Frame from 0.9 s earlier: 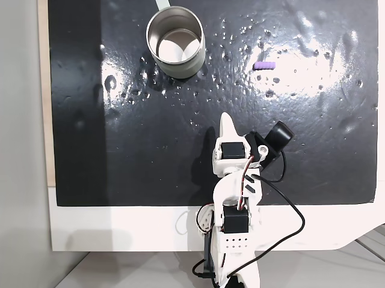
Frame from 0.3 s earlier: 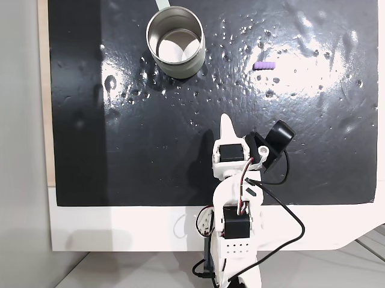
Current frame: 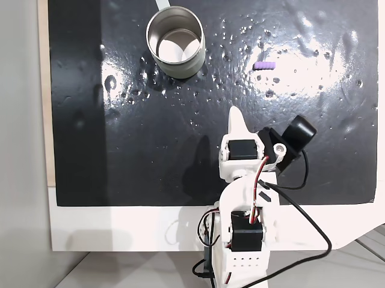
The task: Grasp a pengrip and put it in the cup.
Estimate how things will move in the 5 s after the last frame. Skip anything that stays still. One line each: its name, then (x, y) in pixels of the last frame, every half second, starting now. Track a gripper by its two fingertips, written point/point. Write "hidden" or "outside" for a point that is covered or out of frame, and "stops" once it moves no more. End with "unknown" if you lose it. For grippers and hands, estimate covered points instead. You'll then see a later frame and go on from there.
purple pen grip: (264, 65) hidden (264, 65) (264, 65) (264, 65) (264, 68) (265, 73) (265, 79) hidden (273, 45) hidden
gripper: (236, 109)/(236, 109) (248, 78)/(249, 74) (273, 63)/(278, 43) (268, 69)/(272, 45) (271, 72)/(274, 50) (268, 76)/(270, 55) (267, 78)/(267, 71) (268, 80)/(268, 78) (287, 56)/(287, 54) (280, 44)/(280, 42) (222, 18)/(222, 17)

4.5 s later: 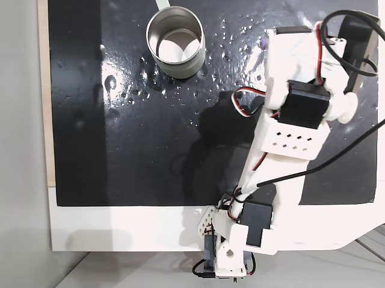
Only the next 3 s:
gripper: (280, 44)/(280, 42) (222, 18)/(222, 17) (168, 20)/(168, 19) (162, 27)/(162, 26) (160, 25)/outside (161, 26)/outside unknown

